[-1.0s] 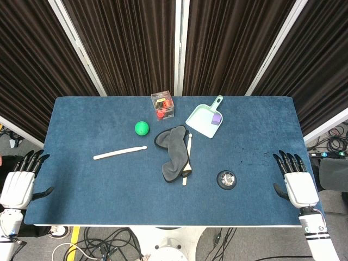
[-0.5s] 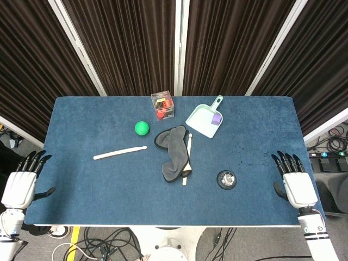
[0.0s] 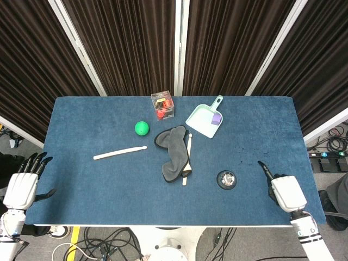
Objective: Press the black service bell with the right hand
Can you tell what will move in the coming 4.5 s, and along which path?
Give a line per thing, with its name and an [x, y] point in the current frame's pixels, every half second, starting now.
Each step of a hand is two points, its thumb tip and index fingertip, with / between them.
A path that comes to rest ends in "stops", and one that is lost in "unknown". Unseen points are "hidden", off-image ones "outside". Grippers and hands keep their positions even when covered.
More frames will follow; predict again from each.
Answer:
right robot hand: [271, 190]/[259, 162] [258, 198]/[243, 173] [247, 198]/[230, 174] [243, 197]/[228, 177] [243, 198]/[228, 177] [243, 197]/[229, 176] [243, 197]/[229, 175] [244, 197]/[230, 176] [248, 192]/[235, 169] [273, 179]/[269, 153]

